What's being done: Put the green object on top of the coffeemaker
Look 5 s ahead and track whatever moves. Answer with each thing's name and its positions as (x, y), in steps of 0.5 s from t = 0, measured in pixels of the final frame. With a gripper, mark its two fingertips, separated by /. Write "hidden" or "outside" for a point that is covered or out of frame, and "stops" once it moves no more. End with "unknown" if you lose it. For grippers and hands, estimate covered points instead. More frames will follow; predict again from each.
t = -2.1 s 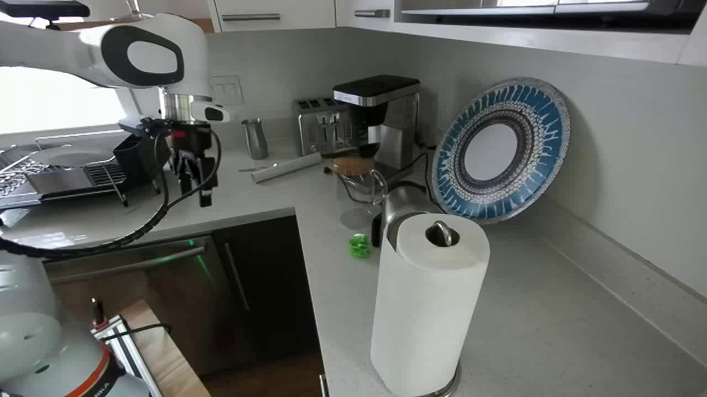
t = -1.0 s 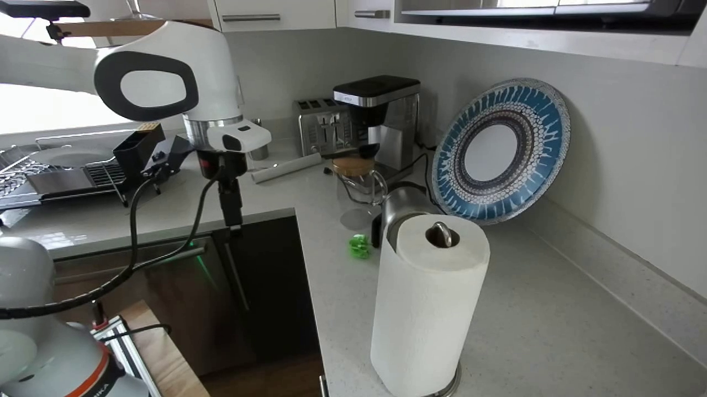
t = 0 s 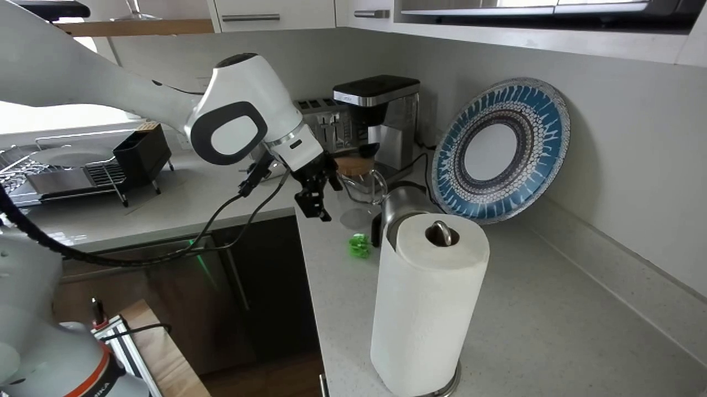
gripper: (328, 219)/(338, 191) (329, 232)/(345, 204) (337, 239)/(353, 212) (353, 237)/(359, 226) (353, 237)/(354, 234) (353, 241)/(358, 234) (355, 241)/(357, 238) (354, 246)/(360, 236) (360, 243)/(361, 241) (360, 247)/(365, 239) (358, 244)/(363, 236)

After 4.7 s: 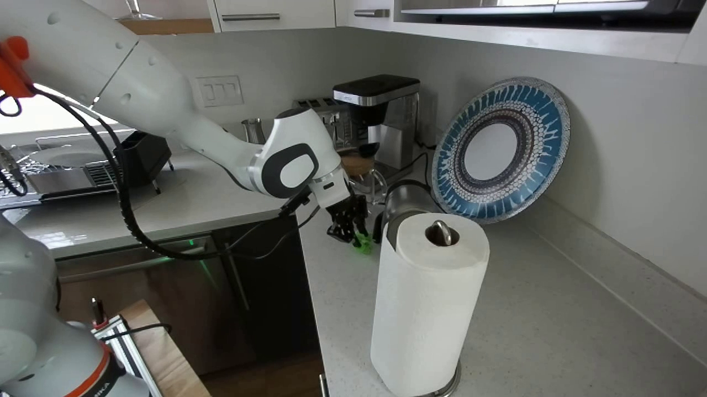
small green object: (362, 243) (355, 237) (348, 231) (332, 219) (303, 183) (301, 147) (316, 122) (333, 97) (343, 81) (348, 71) (353, 61)
gripper: (358, 246)/(365, 236) (359, 244)/(363, 237) (361, 241)/(363, 239) (335, 218)/(336, 216) (306, 181)/(306, 179) (302, 141)/(302, 139) (317, 107)/(317, 106) (340, 79)/(339, 78) (346, 61)/(344, 59) (355, 40)/(353, 39) (351, 55)/(350, 54)

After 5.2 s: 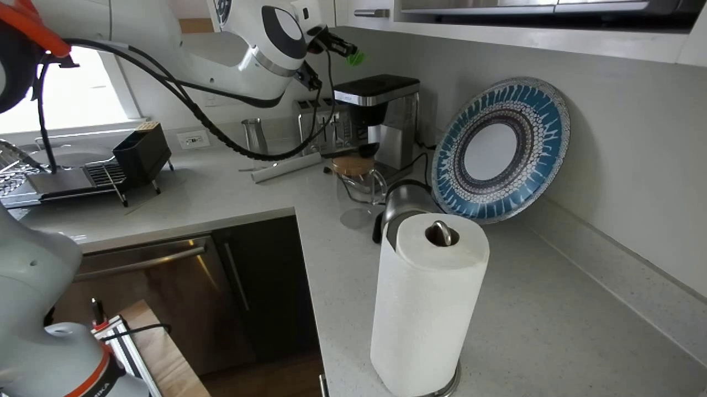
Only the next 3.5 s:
small green object: (355, 57) (363, 57) (363, 73) (372, 78) stops
gripper: (354, 52)/(353, 51) (364, 49)/(362, 48) (363, 67)/(362, 66) (370, 75)/(359, 69) (364, 68)/(345, 59) (356, 62)/(338, 55) (326, 73)/(307, 66) (293, 78)/(272, 71)

